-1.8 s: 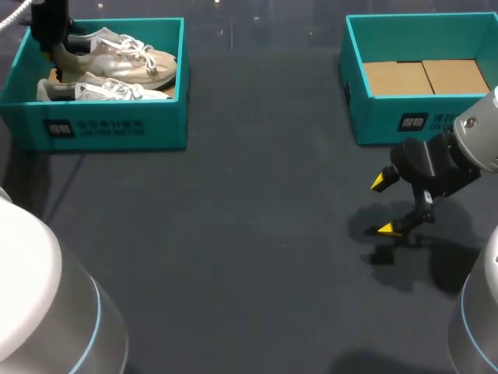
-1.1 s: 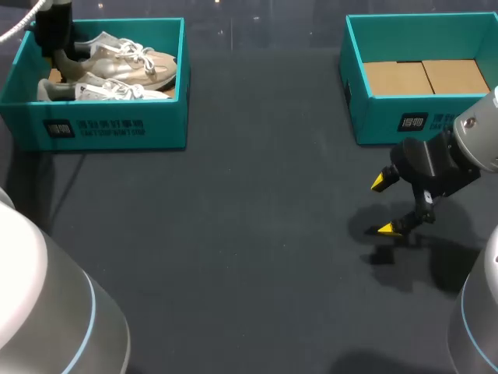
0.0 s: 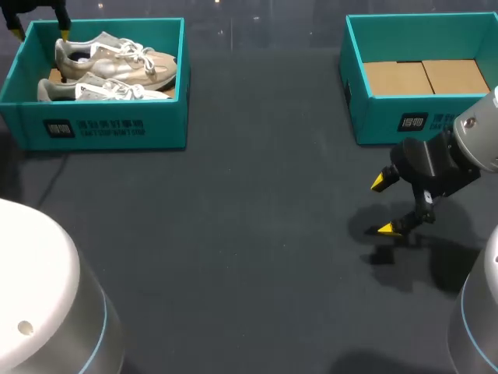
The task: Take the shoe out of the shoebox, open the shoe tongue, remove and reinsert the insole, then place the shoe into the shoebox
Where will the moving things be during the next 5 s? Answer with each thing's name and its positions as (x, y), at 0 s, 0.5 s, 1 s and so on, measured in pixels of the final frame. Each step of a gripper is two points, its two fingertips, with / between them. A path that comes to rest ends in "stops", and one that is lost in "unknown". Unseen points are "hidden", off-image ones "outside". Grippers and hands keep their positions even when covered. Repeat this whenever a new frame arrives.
white sneaker with black logo: (105, 99) (105, 99) (105, 99) (105, 99) (105, 99) (105, 99) (105, 99) (95, 91) (80, 66) (73, 33) (107, 71)
robot's left gripper: (62, 40)/(24, 40) (60, 44)/(20, 44) (55, 70)/(16, 70) (57, 89)/(22, 87) (58, 98)/(28, 97) (58, 110)/(33, 108) (47, 110)/(41, 109) (35, 101)/(28, 100) (18, 70)/(10, 70) (5, 38)/outside (11, 38)/(3, 37)

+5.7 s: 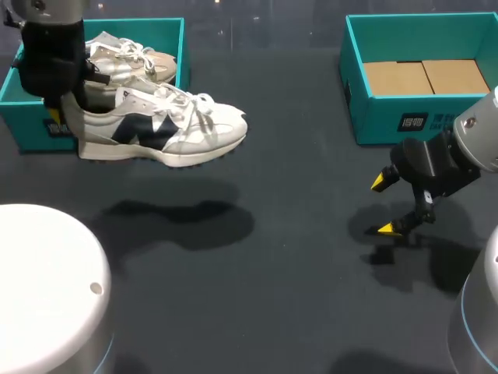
white sneaker with black logo: (154, 125) (174, 157) (220, 199) (245, 216) (261, 227) (274, 234) (279, 236) stops
robot's left gripper: (73, 123)/(64, 121) (82, 146)/(73, 144) (143, 199)/(135, 197) (159, 199)/(151, 198) (185, 219)/(177, 217) (195, 229)/(187, 228) (208, 230)/(200, 228) (226, 229)/(196, 224) (222, 210)/(175, 218) (189, 199)/(145, 218) (175, 189)/(141, 223)

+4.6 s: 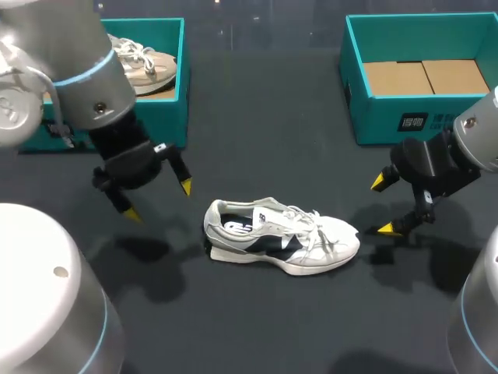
robot's left gripper: (184, 194)/(141, 217) (175, 193)/(143, 229) (173, 195)/(150, 236) (160, 212)/(144, 252) (159, 205)/(146, 242) (161, 211)/(151, 247) (169, 214)/(161, 248) (189, 217)/(182, 251) (199, 216)/(194, 249) (209, 216)/(204, 249) (219, 218)/(213, 250)

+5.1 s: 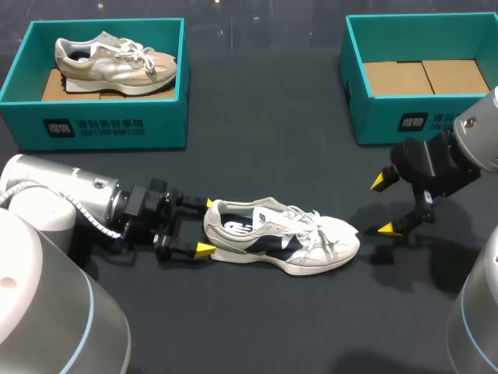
robot's left gripper: (221, 216)/(215, 249) (231, 218)/(225, 251) (242, 220)/(235, 253) (251, 222)/(244, 253) (247, 221)/(243, 253) stops
robot's right gripper: (382, 232)/(375, 194) (382, 232)/(375, 194) (382, 232)/(375, 194) (382, 232)/(375, 194) (382, 232)/(375, 194) (382, 232)/(375, 194) (377, 218)/(378, 182) (358, 213)/(374, 178) (322, 209)/(351, 180) (276, 210)/(317, 187) (264, 211)/(308, 189)

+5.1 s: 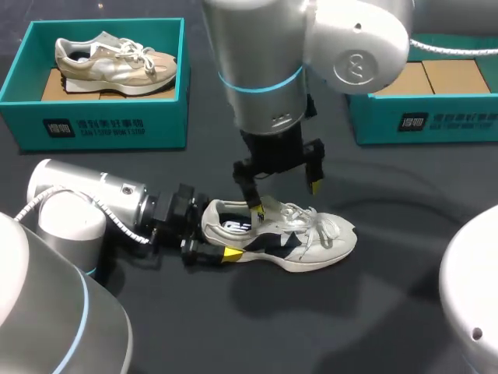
robot's right gripper: (261, 211)/(306, 193) (248, 217)/(293, 199) (245, 217)/(288, 204) (248, 217)/(288, 203) (247, 223)/(286, 208) (255, 228)/(293, 213) (271, 224)/(290, 217) (283, 220)/(285, 219) (291, 218)/(293, 217) (299, 218)/(301, 217) (324, 221)/(326, 220)

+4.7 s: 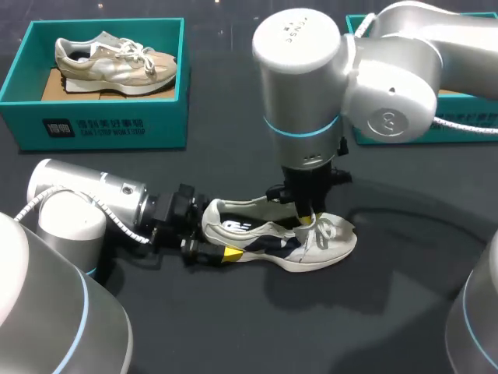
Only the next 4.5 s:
robot's right gripper: (310, 220)/(311, 220) (328, 220)/(330, 220) (322, 223)/(340, 222) (323, 229)/(362, 229) (332, 222)/(375, 220) (313, 199)/(355, 183) (284, 178)/(297, 164) (265, 185)/(265, 185) (251, 197)/(251, 197) (255, 205)/(255, 205)

